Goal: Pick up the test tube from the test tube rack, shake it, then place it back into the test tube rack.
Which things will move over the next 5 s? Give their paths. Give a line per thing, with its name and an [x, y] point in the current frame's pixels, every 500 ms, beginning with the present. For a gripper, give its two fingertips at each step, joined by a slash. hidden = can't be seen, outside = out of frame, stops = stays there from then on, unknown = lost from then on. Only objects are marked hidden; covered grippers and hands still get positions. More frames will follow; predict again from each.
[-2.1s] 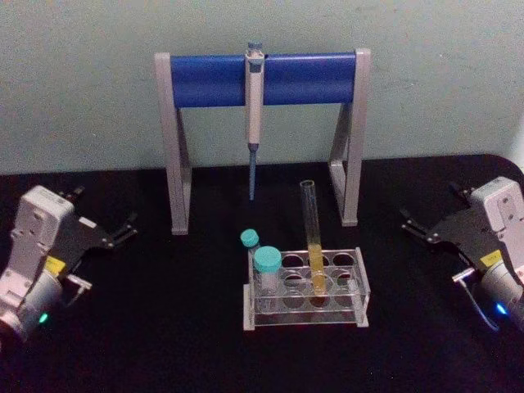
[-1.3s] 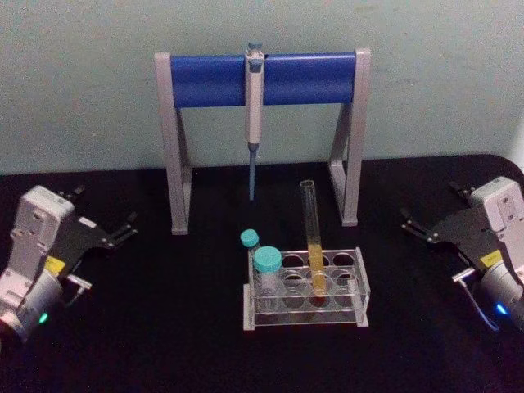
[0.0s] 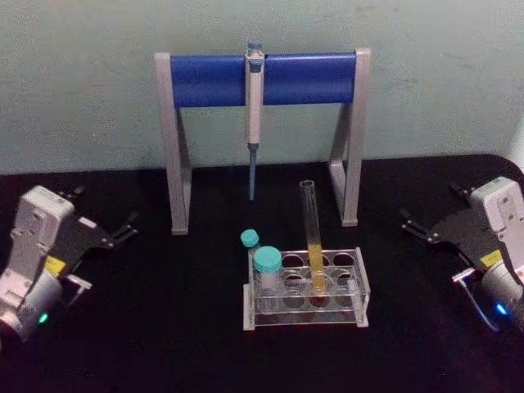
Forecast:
robot's right gripper: [406, 210]/[453, 184] [406, 210]/[453, 184] [397, 211]/[442, 185] [357, 222]/[396, 193] [325, 235]/[356, 202] [300, 242]/[328, 209] [292, 238]/[321, 207] [294, 236]/[319, 209] [302, 228]/[313, 216] [305, 226]/[312, 219] [306, 226]/[312, 218]

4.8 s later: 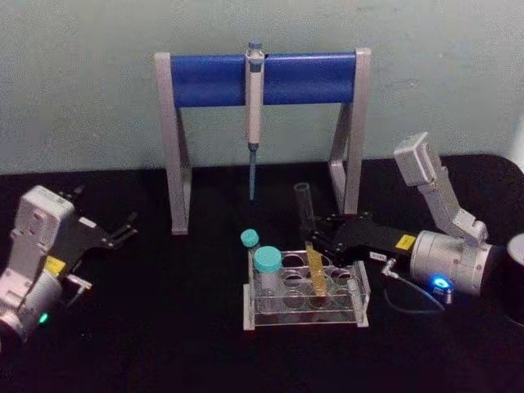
glass test tube with yellow liquid: [311, 241] [317, 232] [322, 193] [314, 170] [325, 170] [315, 173] [306, 176] [315, 171] [335, 170] [335, 196] [304, 199]
robot's right gripper: [305, 226]/[311, 219] [313, 218]/[319, 210] [320, 181]/[327, 172] [312, 158]/[319, 150] [323, 158]/[331, 150] [341, 182]/[350, 174] [299, 176]/[307, 167] [317, 156]/[325, 148] [330, 155]/[338, 148] [345, 185]/[353, 176] [301, 186]/[309, 177]

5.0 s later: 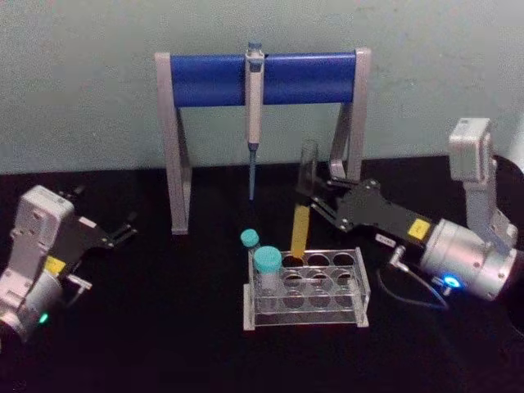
glass test tube with yellow liquid: [304, 199] [319, 175] [330, 174] [352, 199] [317, 191] [316, 179] [325, 174] [325, 172] [324, 171] [328, 190] [329, 207]
robot's right gripper: [301, 186]/[309, 177] [318, 163]/[326, 155] [328, 161]/[336, 154] [349, 185]/[358, 177] [304, 192]/[312, 183] [316, 164]/[324, 156] [324, 163]/[332, 155] [323, 159]/[331, 152] [322, 160]/[331, 152] [327, 178]/[335, 170] [330, 199]/[338, 191]

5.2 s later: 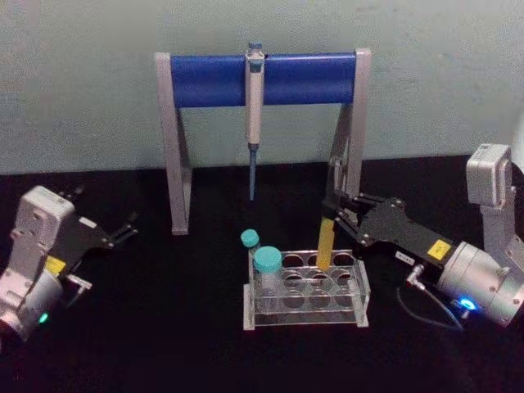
glass test tube with yellow liquid: [329, 214] [327, 216] [325, 226] [323, 238] [323, 245] [323, 245] [322, 243] [320, 241] stops
robot's right gripper: [328, 201]/[336, 193] [325, 203]/[333, 195] [321, 215]/[329, 207] [321, 227]/[329, 220] [322, 234]/[329, 227] [321, 234]/[329, 227] [313, 240]/[334, 221] [308, 247]/[341, 216] [333, 242]/[371, 211] [386, 242]/[435, 221] [383, 257]/[432, 239]

